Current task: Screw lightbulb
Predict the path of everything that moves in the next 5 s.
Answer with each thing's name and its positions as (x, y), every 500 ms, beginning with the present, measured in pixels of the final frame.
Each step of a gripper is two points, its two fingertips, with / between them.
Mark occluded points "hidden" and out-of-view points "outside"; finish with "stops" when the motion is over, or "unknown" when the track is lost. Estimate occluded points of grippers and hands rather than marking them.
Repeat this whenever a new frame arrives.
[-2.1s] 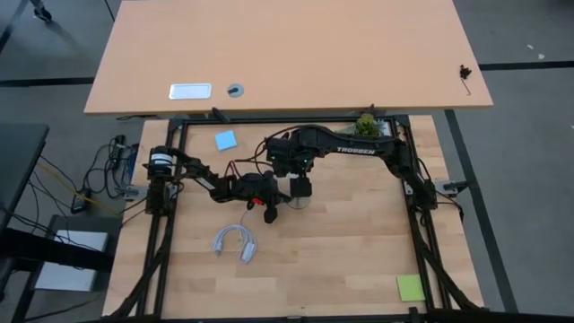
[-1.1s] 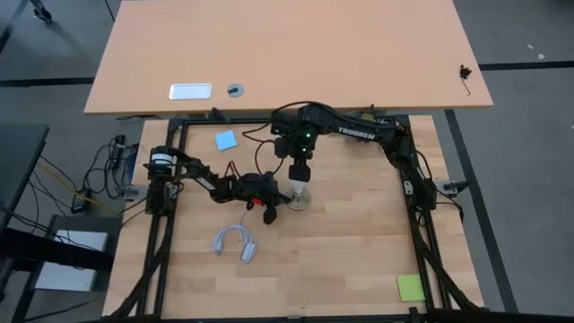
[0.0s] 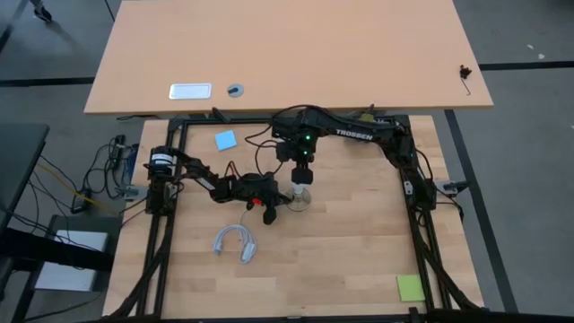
robot's right gripper: (297, 185)/(297, 169) (296, 187)/(296, 173) (296, 187)/(296, 171) (300, 192)/(300, 177) (301, 194)/(300, 178) (301, 196)/(300, 179) (298, 198)/(300, 181) (297, 200)/(302, 182) (300, 197)/(297, 178) (299, 199)/(299, 183) (295, 203)/(300, 185)

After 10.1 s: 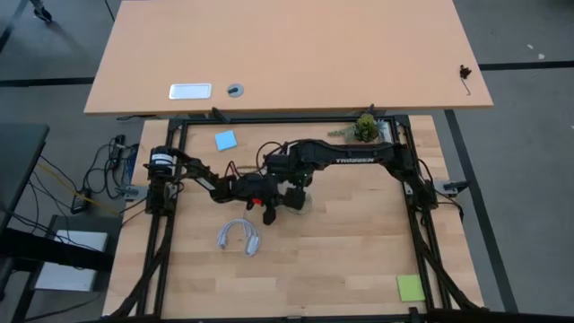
robot's right gripper: (295, 194)/(300, 179) (293, 194)/(296, 174) (304, 197)/(297, 177) (302, 199)/(297, 181) (296, 198)/(304, 183) (297, 199)/(299, 179) (303, 201)/(293, 183) (307, 203)/(296, 186) (303, 201)/(298, 185) (299, 205)/(303, 186) (307, 201)/(304, 180)

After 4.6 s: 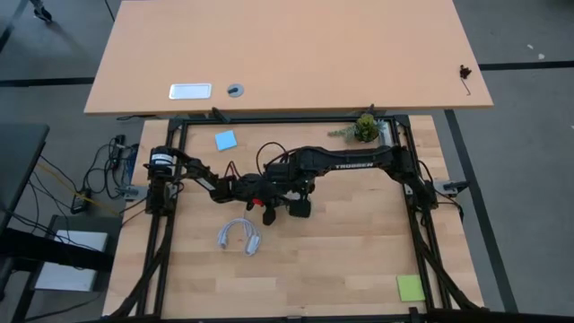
robot's right gripper: (300, 205)/(303, 186) (307, 200)/(303, 179) (302, 200)/(298, 179) (309, 200)/(305, 179) (289, 196)/(288, 176) (293, 197)/(292, 178) (296, 198)/(297, 185) (299, 201)/(301, 187) (294, 198)/(301, 184) (300, 194)/(299, 175) (302, 202)/(295, 183)

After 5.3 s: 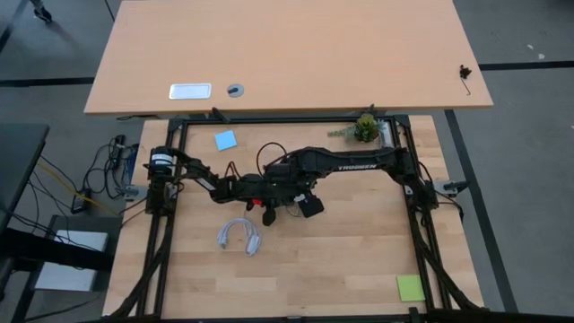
robot's right gripper: (303, 202)/(295, 184) (298, 198)/(302, 182) (295, 202)/(300, 183) (302, 200)/(297, 181) (307, 197)/(297, 182) (301, 199)/(300, 183) (300, 206)/(305, 190) (304, 204)/(300, 186) (302, 205)/(295, 185) (303, 207)/(295, 188) (294, 200)/(298, 185)

